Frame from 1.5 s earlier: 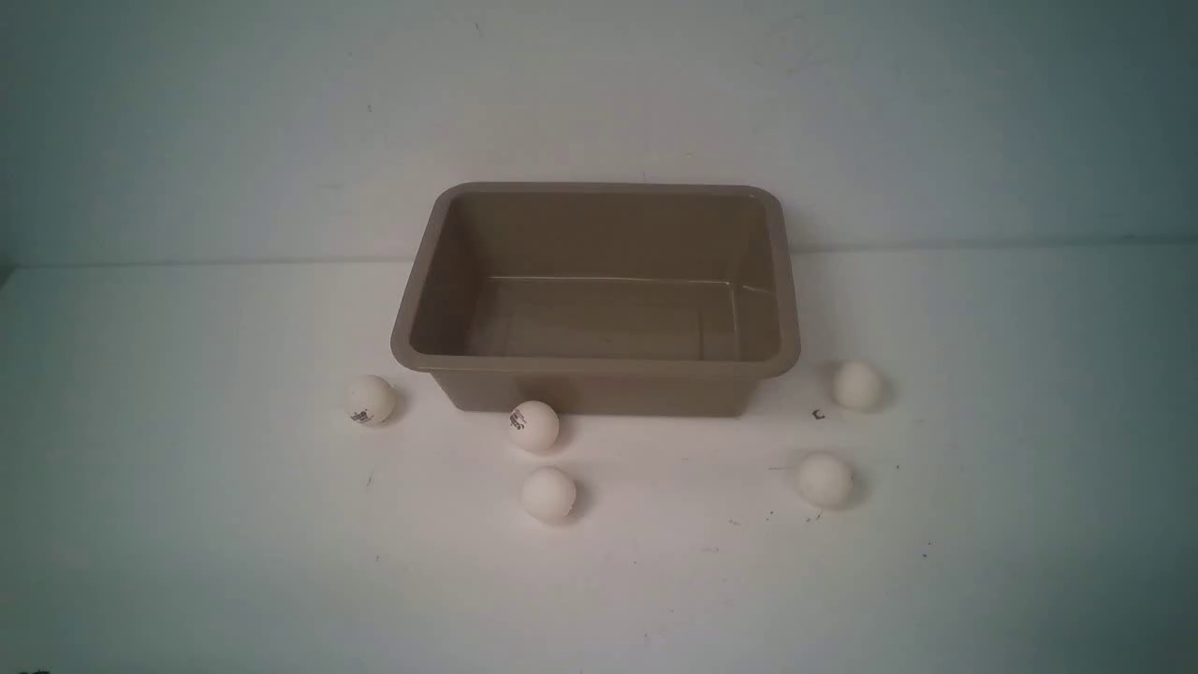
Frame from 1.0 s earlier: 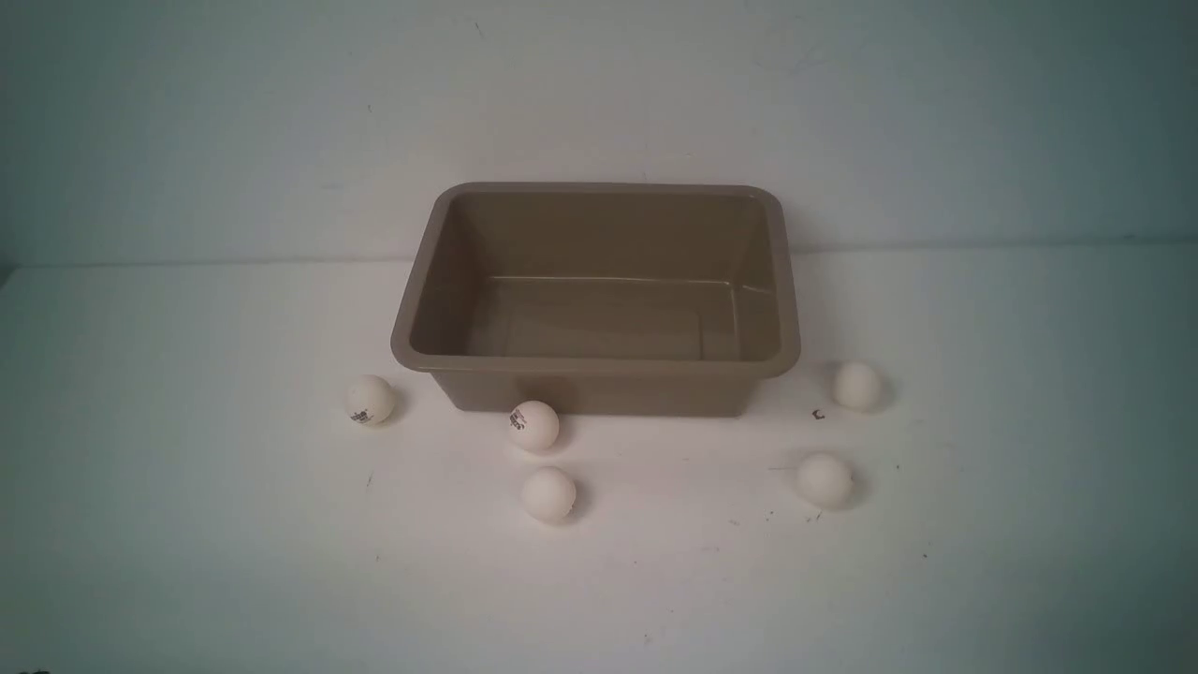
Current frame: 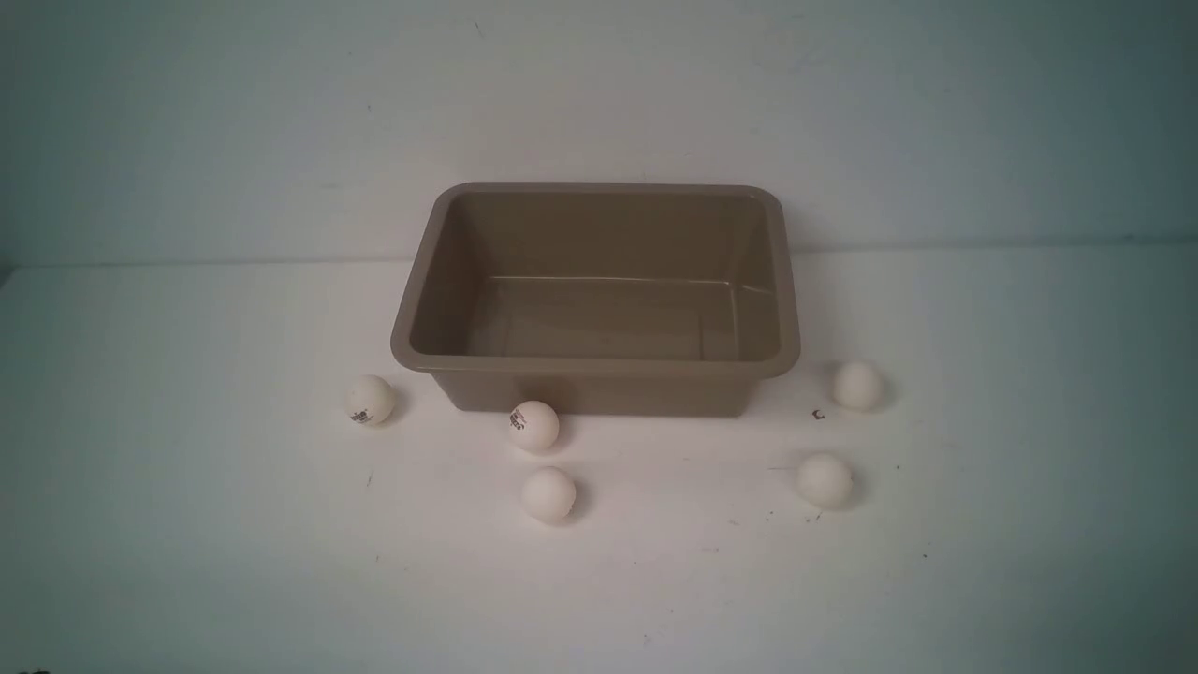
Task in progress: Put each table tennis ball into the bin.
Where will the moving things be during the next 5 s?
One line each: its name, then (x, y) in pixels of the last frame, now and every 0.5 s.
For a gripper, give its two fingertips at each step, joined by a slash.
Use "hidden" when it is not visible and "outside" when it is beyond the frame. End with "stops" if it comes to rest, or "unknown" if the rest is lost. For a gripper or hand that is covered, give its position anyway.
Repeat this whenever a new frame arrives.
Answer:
robot's left gripper: outside (142, 668)/(142, 668) (121, 619)/(121, 619) (95, 561)/(95, 561) (234, 485)/(234, 485) (286, 468)/(286, 468) (291, 486)/(291, 486) (288, 495)/(288, 495) stops
robot's right gripper: outside outside outside outside outside outside (1099, 320)/(1100, 320) (952, 308)/(965, 305) (854, 308)/(912, 299) (836, 366)/(890, 358) (840, 390)/(880, 380)

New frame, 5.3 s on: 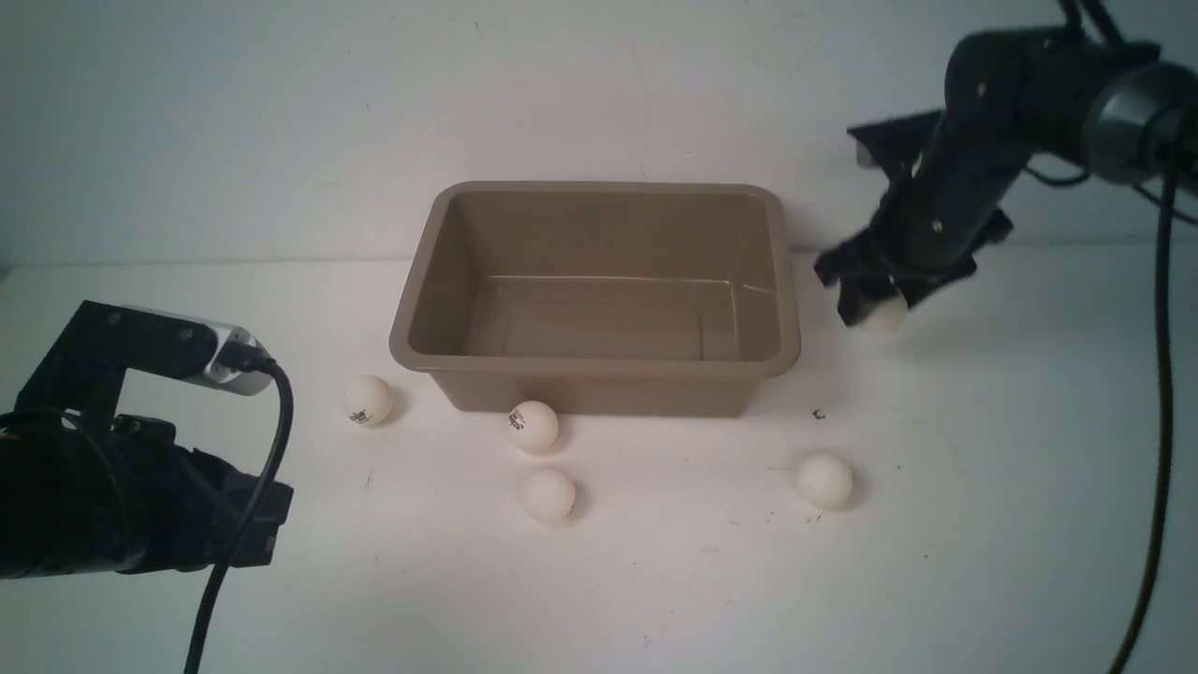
white table tennis ball: (882, 307) (683, 292) (654, 337) (624, 372) (589, 371) (550, 371) (534, 371) (552, 371) (563, 370) (558, 368) (552, 367)
robot's left gripper: (284, 501)/(284, 501) (282, 506)/(282, 506) (285, 513)/(285, 513) (286, 516)/(286, 516) (288, 521)/(288, 521) stops
robot's right gripper: (855, 340)/(897, 328) (653, 296)/(692, 276) (653, 268)/(698, 245) (816, 248)/(873, 214) (821, 474)/(869, 441) (793, 495)/(837, 463) (795, 470)/(844, 435) (783, 479)/(833, 448) (747, 453)/(796, 426) (751, 451)/(789, 431) (726, 404)/(766, 382)

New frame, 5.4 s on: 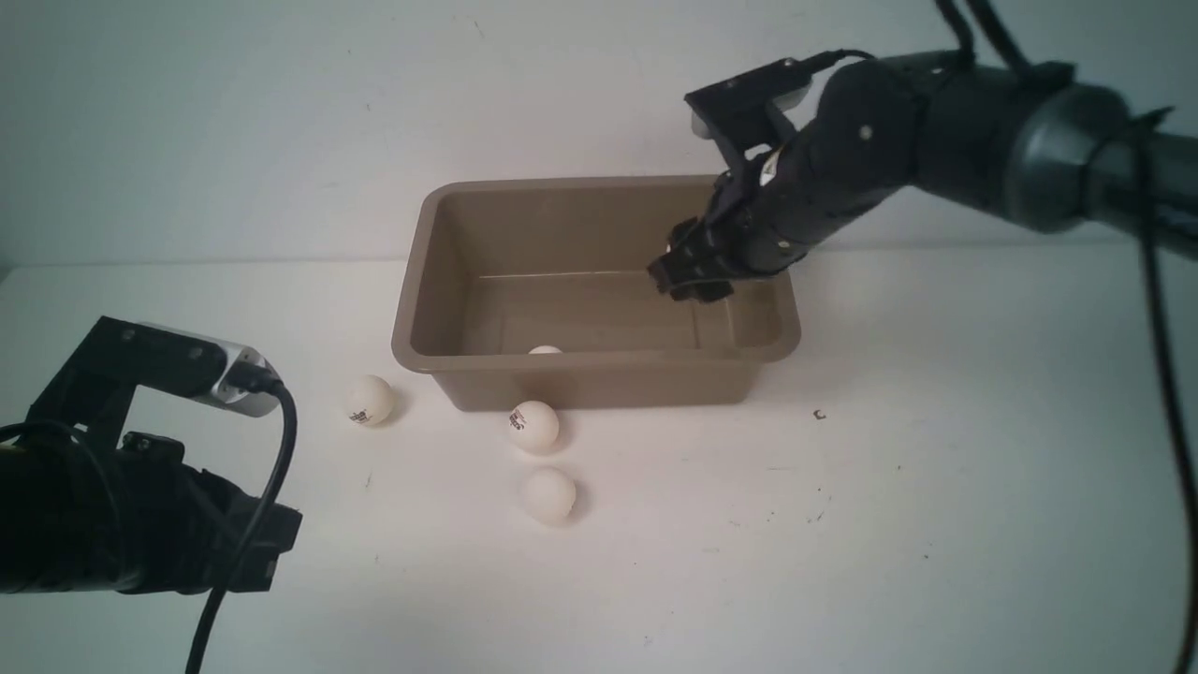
white table tennis ball: hidden (657, 337) (620, 318) (590, 298) (594, 302) (598, 306) (610, 307) (625, 307) (639, 307) stops
white table tennis ball with logo: (369, 401) (369, 401) (369, 401) (369, 401) (371, 400) (374, 399) (378, 400) (382, 402) (387, 404) (386, 409) (343, 401)
robot's left gripper: (292, 529)/(292, 529) (279, 526)/(284, 528) (192, 384)/(247, 433) (263, 359)/(323, 371) (293, 355)/(349, 360) (341, 370)/(394, 376) (335, 371)/(390, 381) (340, 372)/(394, 382) (361, 379)/(402, 386) (366, 394)/(402, 400) (354, 414)/(390, 418)
robot's right gripper: (681, 288)/(722, 269) (650, 308)/(702, 282) outside outside outside outside outside outside outside outside outside

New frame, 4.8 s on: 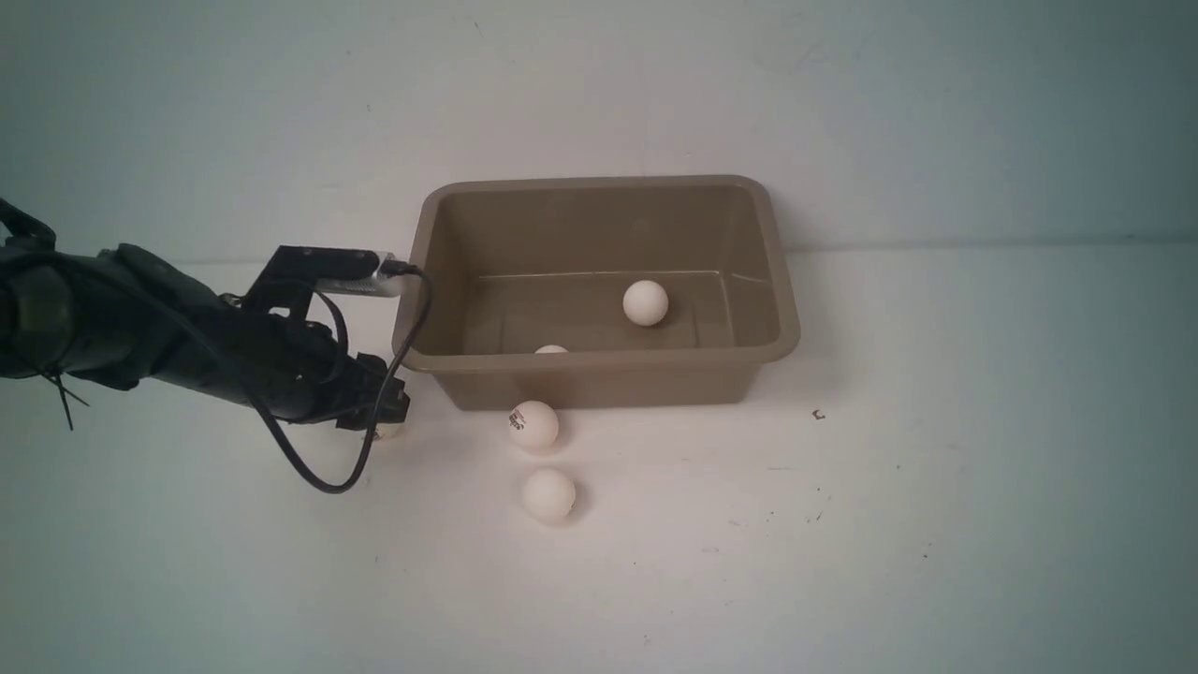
white table tennis ball: (550, 367) (550, 367) (550, 367) (550, 367) (570, 365) (578, 365) (581, 365) (584, 365) hidden hidden hidden
white table tennis ball with logo: (384, 416) (283, 380) (434, 269) hidden hidden hidden hidden hidden hidden hidden hidden
white table tennis ball: (547, 494) (547, 494) (547, 494) (547, 494) (547, 494) (547, 494) (547, 494) (546, 495) (543, 499) (541, 443) (540, 345)
robot's left gripper: (363, 404)/(400, 410) (284, 392)/(323, 397) (418, 220)/(458, 233) (467, 244)/(514, 270) (390, 303)/(442, 328) (498, 419)/(557, 445) (516, 441)/(572, 466) (526, 459)/(586, 486) (526, 476)/(582, 504) (508, 510)/(549, 533) (533, 218)/(580, 240)
robot's right gripper: outside outside outside outside outside (1185, 37)/(1185, 37) stops

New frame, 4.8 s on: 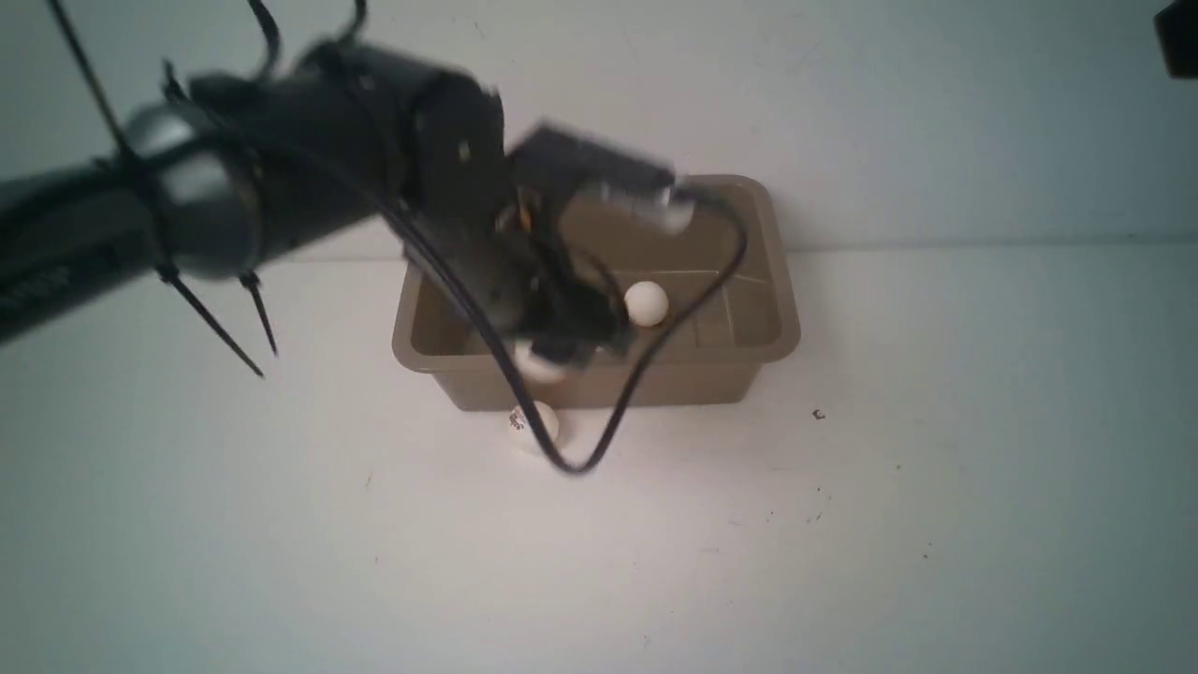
white table tennis ball: (646, 303) (646, 303) (646, 303) (646, 303) (647, 306) (645, 310) (635, 306) (627, 308) stops
white table tennis ball: (541, 356) (538, 330) (541, 320) (590, 292) (638, 275) (672, 275) (659, 277) (637, 277) (635, 277) (640, 277) (649, 277)
robot's left gripper: (528, 360)/(574, 382) (516, 236)/(558, 257) (520, 287)/(567, 311) (473, 131)/(512, 147) (435, 401)/(467, 409) (498, 504)/(531, 504) (501, 494)/(559, 503) (497, 447)/(557, 458) (504, 450)/(561, 462) (519, 434)/(575, 445) (530, 432)/(585, 443)
robot's right gripper: (1177, 38)/(1177, 38) (1177, 38)/(1177, 38) (1177, 38)/(1177, 38) (1177, 38)/(1177, 38) (1175, 38)/(1175, 38) (1138, 41)/(1138, 41) (1121, 41)/(1121, 41) (1075, 36)/(1075, 36) stops

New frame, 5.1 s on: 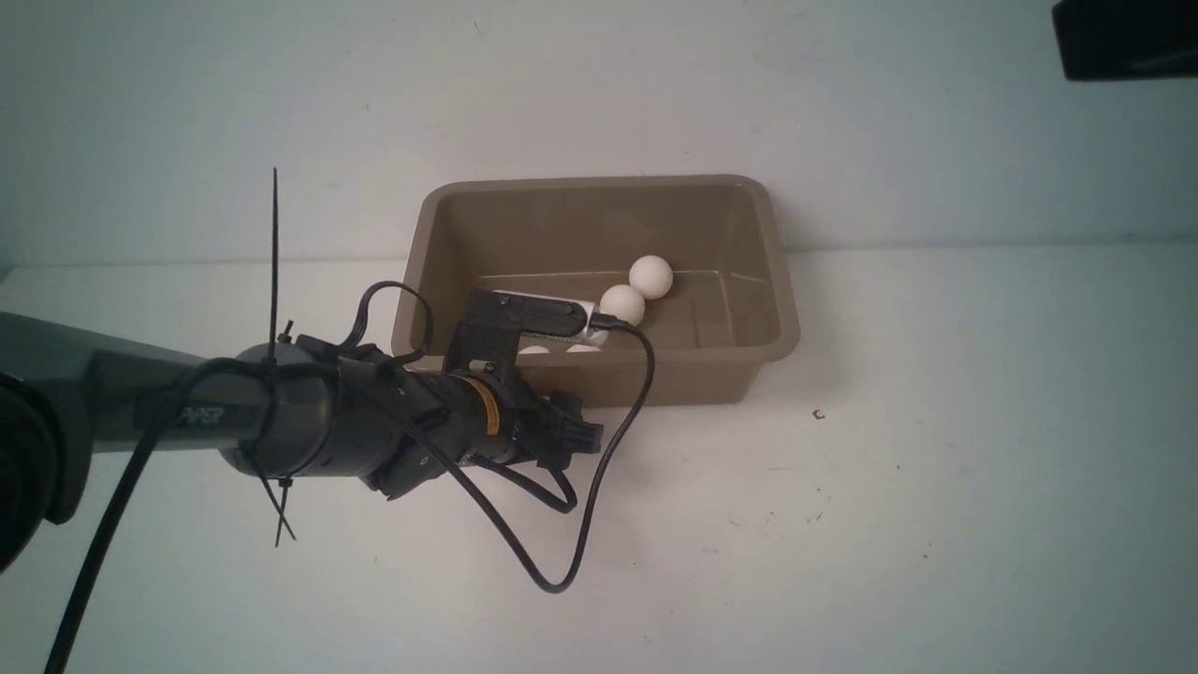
white table tennis ball: (584, 365) (582, 364) (580, 363) (580, 363) (580, 363) (580, 363) (580, 363) (585, 363) (608, 363) (644, 363) (659, 363)
robot's left gripper: (527, 426)/(582, 436) (519, 423)/(565, 431) (506, 433)/(547, 440) (502, 498)/(546, 510) (505, 345)/(555, 357) (492, 197)/(539, 213) (510, 275)/(551, 291) (508, 277)/(550, 293) (491, 305)/(547, 326) (448, 117)/(450, 117) (239, 174)/(239, 174)
robot's right gripper: (1069, 35)/(1069, 35) (1068, 35)/(1068, 35) (1068, 35)/(1068, 35) (1068, 35)/(1068, 35) (1062, 33)/(1062, 33) (1062, 33)/(1062, 33) (1062, 33)/(1062, 33) (1062, 33)/(1062, 33) (1062, 33)/(1062, 33) (1074, 36)/(1074, 36) (1174, 38)/(1174, 38)

